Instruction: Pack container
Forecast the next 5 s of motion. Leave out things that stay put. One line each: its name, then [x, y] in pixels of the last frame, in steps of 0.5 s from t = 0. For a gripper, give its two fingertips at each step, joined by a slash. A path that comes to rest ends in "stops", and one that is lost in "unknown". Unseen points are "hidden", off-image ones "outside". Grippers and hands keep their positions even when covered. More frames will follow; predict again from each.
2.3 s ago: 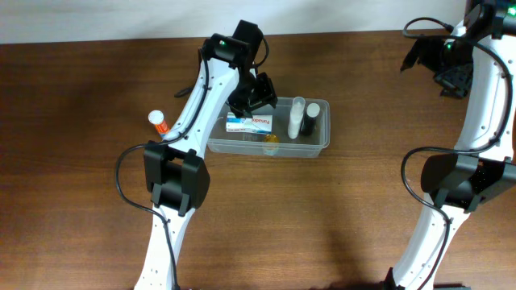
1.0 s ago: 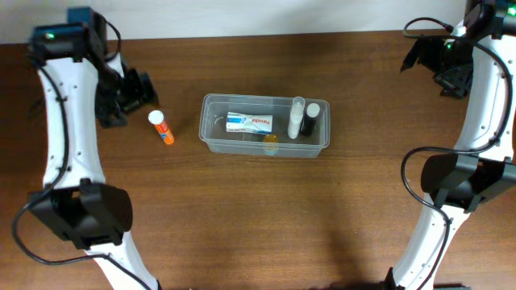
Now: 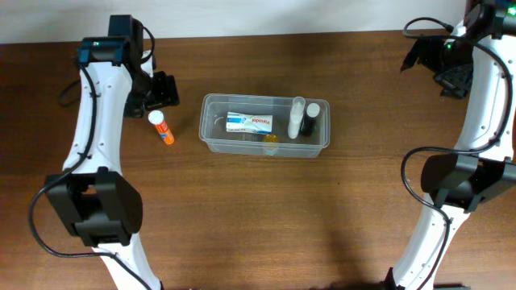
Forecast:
orange tube with white cap: [161, 127] [161, 127] [161, 127] [161, 127] [162, 128] [161, 110] [189, 88] [245, 82] [266, 90] [270, 105] [274, 112]
robot's left gripper: [145, 111]/[176, 103] [147, 122]/[177, 115] [150, 125]/[174, 120] [155, 124]/[169, 121] [157, 122]/[167, 120] [151, 115]/[161, 113] [169, 83]/[180, 80] [246, 78]/[257, 76] [262, 91]/[272, 90] [265, 103]/[275, 102] [272, 110]/[282, 110]

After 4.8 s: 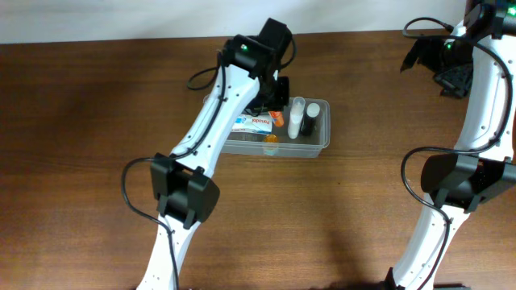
robot's left gripper: [271, 108]/[281, 108] [272, 111]/[282, 110] [272, 115]/[281, 114] [268, 115]/[286, 114] [269, 112]/[288, 111] [262, 93]/[302, 90] [238, 70]/[282, 65] [185, 75]/[241, 78] [123, 191]/[180, 191] [101, 224]/[158, 227] [114, 226]/[170, 229]

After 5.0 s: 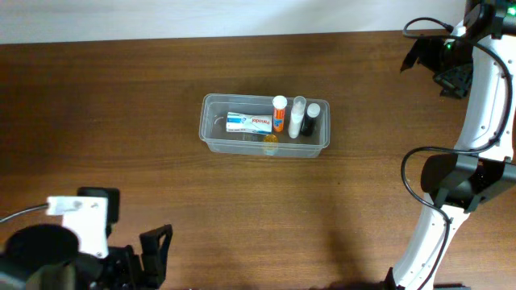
robot's left gripper: [114, 226]/[170, 229] [122, 232]/[171, 232] [125, 199]/[175, 204] [135, 193]/[182, 204] [140, 176]/[188, 188] [146, 174]/[191, 185] [150, 182]/[192, 190] [147, 182]/[189, 188] stops
robot's right gripper: [402, 68]/[436, 90] [402, 68]/[436, 90] [402, 68]/[436, 90] [402, 68]/[436, 90] [402, 68]/[436, 90] [402, 68]/[436, 90] [402, 68]/[436, 90] [402, 68]/[436, 90] [402, 68]/[436, 90] [397, 67]/[432, 89] [380, 68]/[428, 84]

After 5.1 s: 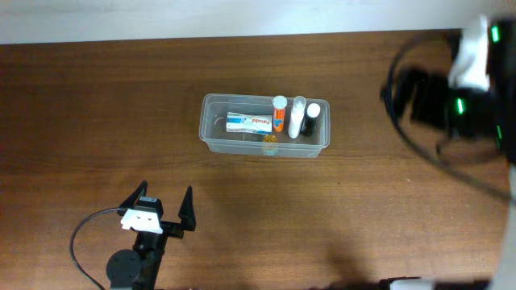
robot's right gripper: [382, 96]/[430, 111] [398, 177]/[449, 191] [375, 162]/[416, 165] [352, 175]/[391, 165] [358, 175]/[400, 160] [355, 174]/[395, 164] [350, 180]/[388, 174] stops

